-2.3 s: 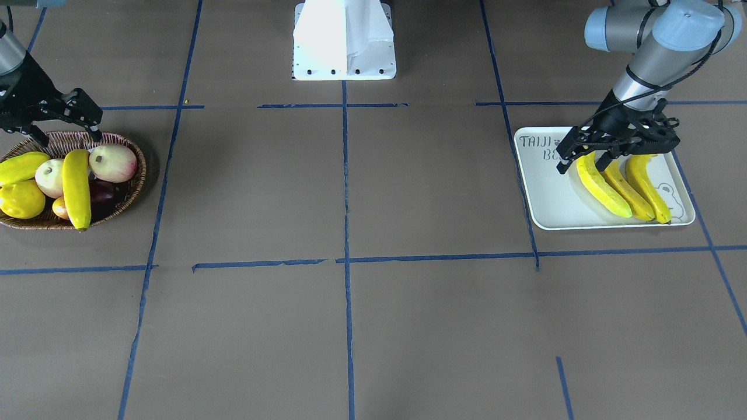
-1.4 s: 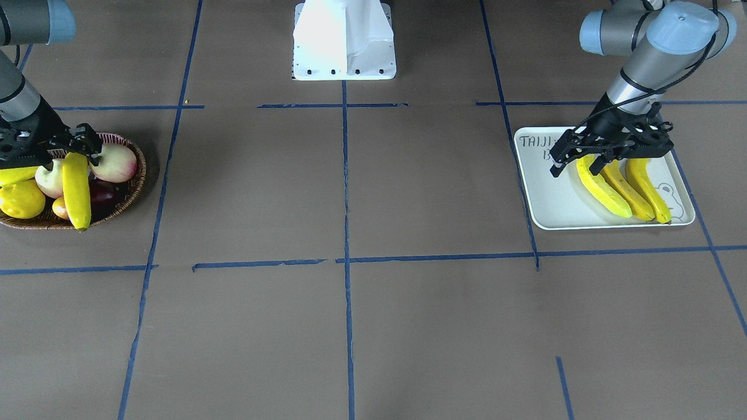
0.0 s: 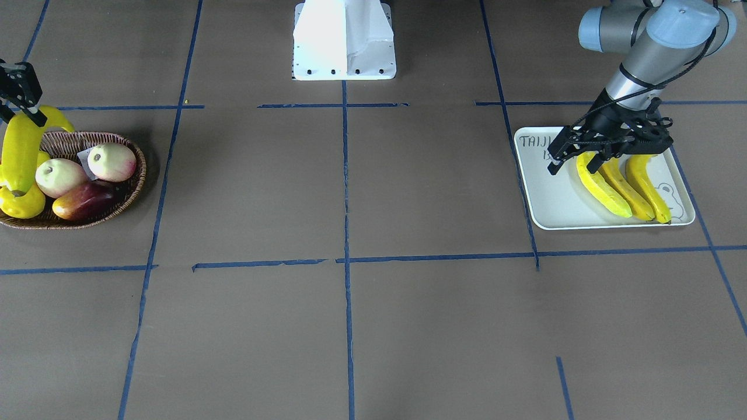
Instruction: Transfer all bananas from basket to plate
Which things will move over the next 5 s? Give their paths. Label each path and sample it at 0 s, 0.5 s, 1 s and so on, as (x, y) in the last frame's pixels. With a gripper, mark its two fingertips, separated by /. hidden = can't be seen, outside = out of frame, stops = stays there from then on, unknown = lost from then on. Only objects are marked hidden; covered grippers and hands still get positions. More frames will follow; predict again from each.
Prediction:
yellow banana: (23, 146) (107, 144) (190, 142) (253, 128) (316, 113) (319, 112) (320, 112) (322, 113) (323, 113) (355, 132) (409, 155)
robot's left gripper: (587, 173)/(551, 173) (556, 175)/(521, 175) (486, 165)/(455, 164) (398, 124)/(366, 112) (366, 116)/(333, 102) (356, 125)/(322, 114) (340, 129)/(304, 119) (326, 129)/(304, 122) (322, 129)/(308, 124) (356, 155)/(343, 153) (477, 190)/(465, 191)
robot's right gripper: (44, 124)/(24, 128) (127, 122)/(109, 128) (255, 114)/(242, 120) (310, 93)/(298, 101) (328, 87)/(316, 95) (330, 84)/(318, 93) (331, 82)/(318, 92) (330, 83)/(318, 93) (333, 74)/(309, 93) (328, 52)/(298, 80) (276, 69)/(244, 92)

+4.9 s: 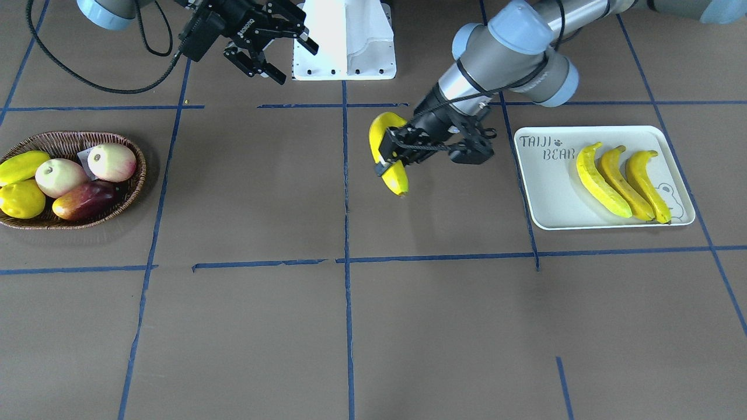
yellow banana: (388, 152) (463, 163) (539, 175) (560, 178) stops
robot's left gripper: (435, 187)/(423, 188) (550, 185)/(538, 187) (574, 181)/(556, 184) (588, 179)/(553, 184) (669, 173)/(629, 171) outside/(726, 148) outside outside outside outside outside
robot's right gripper: (296, 58)/(265, 84) (231, 102)/(193, 119) (177, 133)/(130, 146) (107, 150)/(50, 162) outside outside outside outside outside outside outside

